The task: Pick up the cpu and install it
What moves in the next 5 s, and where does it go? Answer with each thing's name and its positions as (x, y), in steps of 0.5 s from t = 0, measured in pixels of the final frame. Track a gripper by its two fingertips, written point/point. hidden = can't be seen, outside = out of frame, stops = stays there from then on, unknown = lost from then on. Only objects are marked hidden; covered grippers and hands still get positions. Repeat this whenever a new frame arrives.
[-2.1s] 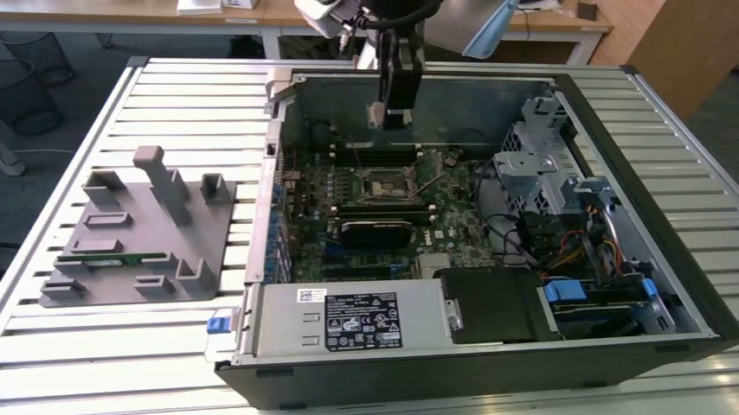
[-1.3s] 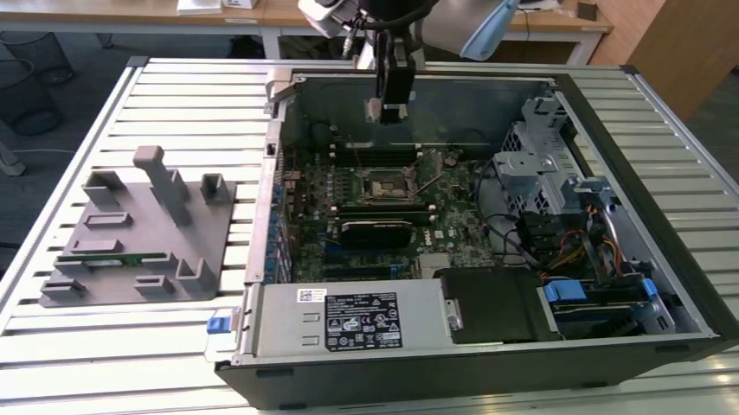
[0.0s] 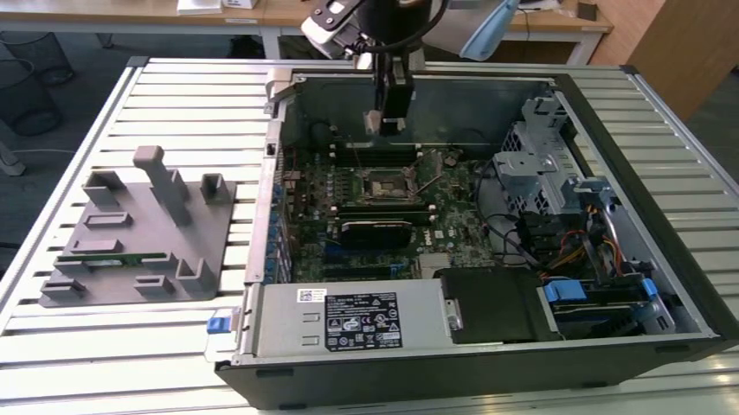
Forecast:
silver square CPU: (386, 121) (389, 125) (392, 129) (392, 132) (393, 136) (393, 139) (392, 144) (392, 147) (392, 149) (392, 153) (391, 157)
gripper: (386, 141)/(382, 121) (389, 145)/(385, 124) (394, 149)/(389, 128) (394, 152)/(390, 132) (393, 155)/(390, 134) (392, 159)/(390, 138) (391, 163)/(389, 143) (392, 165)/(389, 145) (392, 167)/(389, 147) (393, 170)/(388, 151) (392, 174)/(388, 155)

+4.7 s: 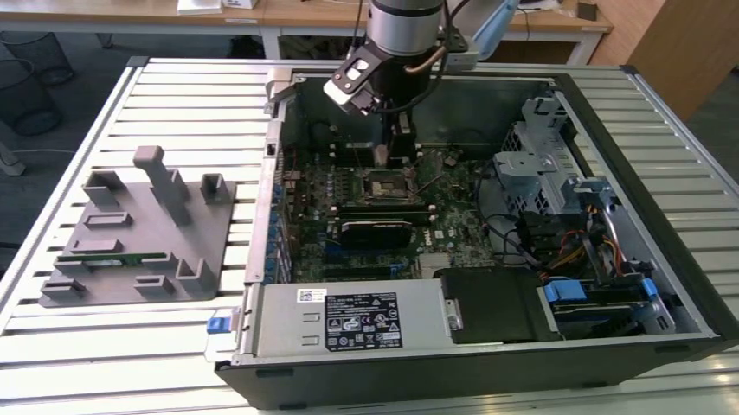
silver square CPU: (391, 154) (391, 158) (390, 162) (390, 166) (389, 172) (388, 178) (388, 180) stops
gripper: (393, 172)/(388, 152) (392, 176)/(388, 156) (391, 180)/(387, 161) (391, 184)/(387, 165) (390, 189)/(386, 169) (390, 193)/(386, 174) (389, 196)/(386, 176) stops

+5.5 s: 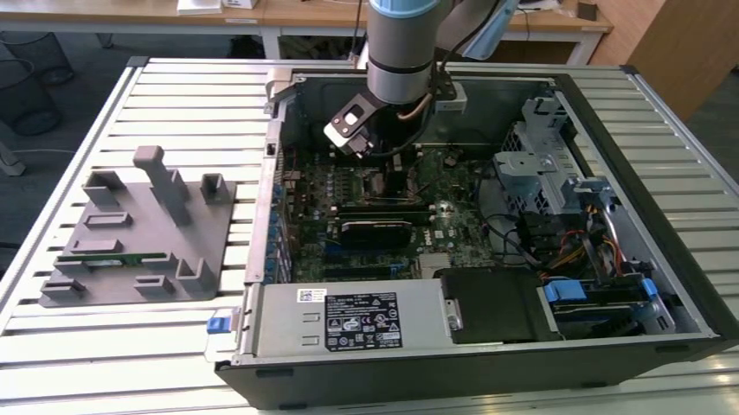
gripper: (389, 201)/(386, 179) (389, 201)/(386, 178) (389, 198)/(386, 176) (389, 191)/(387, 179) (388, 186)/(388, 182) (388, 183)/(388, 182) (388, 182)/(388, 182) (388, 182)/(388, 181) (389, 180)/(389, 180) (389, 177)/(389, 177) (390, 171)/(389, 170)

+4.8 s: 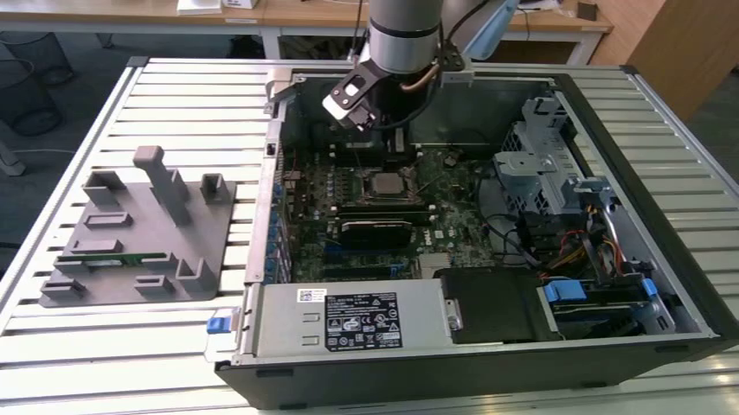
gripper: (389, 174)/(389, 174) (390, 165)/(390, 164) (391, 156)/(391, 155) (391, 159)/(391, 159) (397, 162)/(397, 161) (412, 162)/(412, 161) (424, 162)/(424, 162) (428, 163)/(428, 162) (435, 162)/(435, 162) (442, 160)/(442, 160) (446, 160)/(446, 159)

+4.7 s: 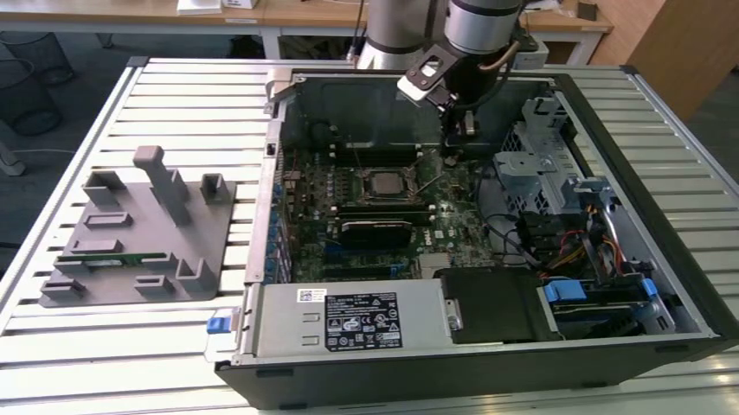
gripper: (444, 159)/(444, 159) (446, 161)/(446, 161) (445, 164)/(445, 164) (441, 165)/(441, 165) (434, 165)/(434, 165) stops

